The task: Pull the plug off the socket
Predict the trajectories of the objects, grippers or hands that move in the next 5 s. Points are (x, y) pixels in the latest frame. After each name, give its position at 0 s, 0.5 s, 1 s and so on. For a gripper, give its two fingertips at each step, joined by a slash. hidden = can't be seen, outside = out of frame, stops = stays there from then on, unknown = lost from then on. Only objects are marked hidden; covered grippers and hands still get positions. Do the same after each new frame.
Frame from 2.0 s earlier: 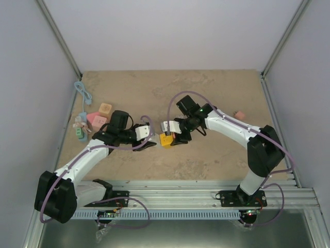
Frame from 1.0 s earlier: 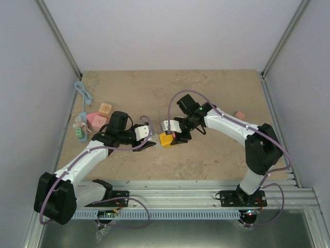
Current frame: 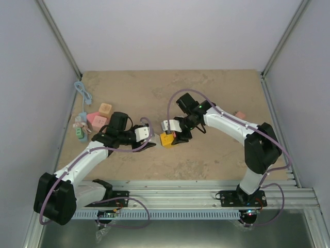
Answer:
yellow cube socket: (167, 140) (171, 140) (182, 133) (195, 129) (198, 128) (200, 128) (200, 128) (199, 128) (196, 130) (192, 129) (189, 131)
pink plug adapter: (175, 135) (179, 135) (191, 131) (205, 130) (208, 131) (209, 131) (209, 131) (209, 131) (207, 132) (204, 129) (202, 130)
white power strip: (154, 140) (154, 139) (154, 136) (149, 119) (139, 101) (133, 95) (129, 101) (126, 107) stops
robot's left gripper: (153, 134)/(155, 144) (152, 133)/(155, 143) (152, 131)/(155, 141) (146, 114)/(153, 121) (130, 93)/(139, 95) (127, 91)/(136, 93) (124, 98)/(135, 100) (122, 106)/(134, 108) (129, 93)/(146, 102) (159, 112)/(165, 131) (178, 122)/(179, 142)
robot's right gripper: (172, 143)/(169, 132) (175, 144)/(172, 133) (185, 134)/(184, 122) (199, 135)/(201, 122) (201, 135)/(205, 123) (202, 135)/(205, 123) (202, 135)/(205, 123) (202, 135)/(205, 123) (199, 138)/(201, 126) (195, 135)/(195, 121) (192, 138)/(191, 124)

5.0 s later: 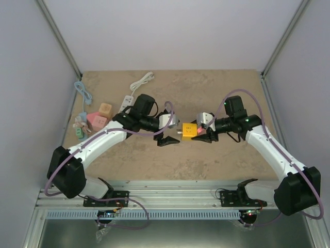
yellow cube socket: (189, 131) (189, 132) (189, 133) (189, 133) (187, 134) (184, 135) (181, 135) (178, 134) stops
pink plug adapter: (202, 130) (201, 130) (201, 131) (201, 131) (199, 132) (197, 134) (194, 135) stops
robot's left gripper: (179, 122)/(179, 142) (184, 124)/(184, 143) (186, 126)/(186, 144) (187, 128)/(187, 142) (187, 128)/(187, 141) (177, 128)/(177, 141) (176, 133)/(174, 146) (177, 130)/(176, 142) stops
robot's right gripper: (192, 138)/(191, 124) (191, 139)/(191, 126) (192, 140)/(191, 126) (191, 140)/(190, 126) (191, 140)/(191, 125) (196, 146)/(195, 124) (195, 146)/(194, 127) (196, 143)/(194, 132) (195, 141)/(194, 132) (194, 141)/(193, 133) (194, 139)/(194, 136)

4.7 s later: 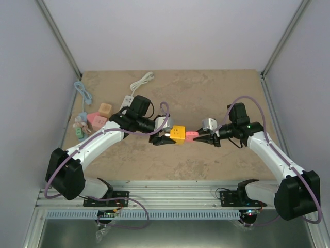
yellow cube socket: (177, 134) (178, 134) (178, 133) (178, 132) (177, 131) (178, 131) (177, 129) (175, 126) (173, 124) (166, 124) (161, 129)
pink plug adapter: (192, 136) (192, 136) (192, 135) (192, 133) (192, 133) (193, 133) (193, 133) (194, 131) (196, 126) (201, 118) hidden
robot's left gripper: (176, 130)/(175, 142) (176, 129)/(175, 142) (176, 128)/(175, 141) (176, 126)/(176, 139) (175, 126)/(175, 140) (176, 126)/(175, 139) (177, 126)/(176, 139) (173, 123)/(173, 136) (171, 120)/(172, 133) (161, 117)/(163, 129) (157, 126)/(160, 137)
robot's right gripper: (194, 139)/(193, 134) (194, 139)/(194, 136) (194, 137)/(194, 134) (194, 135)/(194, 132) (194, 136)/(194, 132) (195, 135)/(195, 132) (196, 135)/(195, 132) (196, 135)/(196, 132) (198, 130)/(198, 127) (209, 116)/(210, 114) (223, 117)/(224, 115)

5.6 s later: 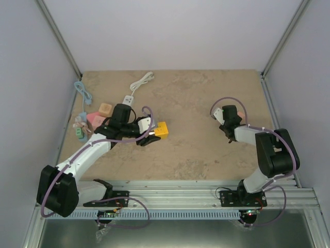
yellow cube socket: (161, 130) (161, 130) (161, 130) (162, 129) (164, 128) (168, 128) (174, 126) (176, 126) stops
robot's left gripper: (157, 126)/(160, 138) (157, 126)/(160, 138) (157, 126)/(160, 138) (158, 127)/(160, 139) (161, 123)/(162, 136) (168, 126)/(168, 139) (173, 122)/(173, 135) (176, 121)/(176, 133) (176, 121)/(176, 134) (176, 122)/(176, 135) (176, 119)/(176, 137)
robot's right gripper: (230, 120)/(231, 118) (236, 119)/(238, 117) (233, 123)/(238, 118) (227, 126)/(236, 115) (206, 122)/(214, 103) (191, 133)/(192, 111) (183, 138)/(181, 116) (181, 136)/(180, 117) (180, 136)/(178, 120) (179, 135)/(178, 122) (180, 136)/(179, 123)

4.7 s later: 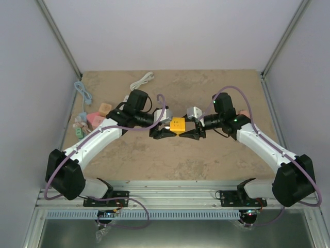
yellow cube socket: (177, 126) (178, 128) (193, 119) (207, 110) (221, 102) (228, 101) (232, 100) stops
robot's left gripper: (176, 122)/(176, 135) (176, 118)/(176, 138) (168, 113)/(170, 134) (148, 115)/(153, 134) (136, 118)/(145, 134) (134, 118)/(144, 134) stops
robot's right gripper: (180, 135)/(178, 122) (181, 136)/(179, 123) (185, 130)/(185, 117) (201, 116)/(205, 105) (219, 108)/(227, 101) (228, 106)/(236, 101) (229, 105)/(238, 101) (230, 105)/(239, 101) (229, 102)/(238, 99) (230, 103)/(239, 99) (229, 105)/(240, 101)

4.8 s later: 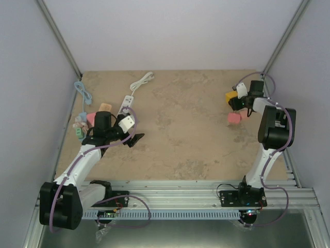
pink triangular socket: (96, 118) (96, 118) hidden (96, 118) (96, 118) (97, 118) (100, 118) (112, 128) (129, 135) (145, 134) (160, 130)
peach cube adapter: (105, 110) (105, 110) (105, 110) (105, 110) (105, 110) (106, 110) (107, 110) (120, 121) (139, 132) (155, 135) (171, 135)
pink cube adapter: hidden hidden hidden hidden (100, 122) (101, 123) (102, 123) (110, 133) (124, 141) (139, 140) (155, 138)
robot's left gripper: (133, 120)/(144, 134) (131, 119)/(143, 133) (112, 109)/(127, 120) (90, 111)/(108, 118) (89, 116)/(106, 122) (92, 120)/(107, 126) (95, 122)/(106, 126) (105, 129)/(113, 136) (121, 137)/(126, 147) (144, 135)/(146, 146) (160, 132)/(162, 144)
robot's right gripper: (230, 103)/(239, 99) (228, 108)/(240, 103) (233, 97)/(249, 90) (232, 92)/(250, 83) (225, 97)/(241, 88) (225, 98)/(240, 89) (224, 100)/(239, 91) (224, 100)/(239, 90) (213, 106)/(224, 93) (200, 132)/(203, 112) (196, 126)/(198, 108)

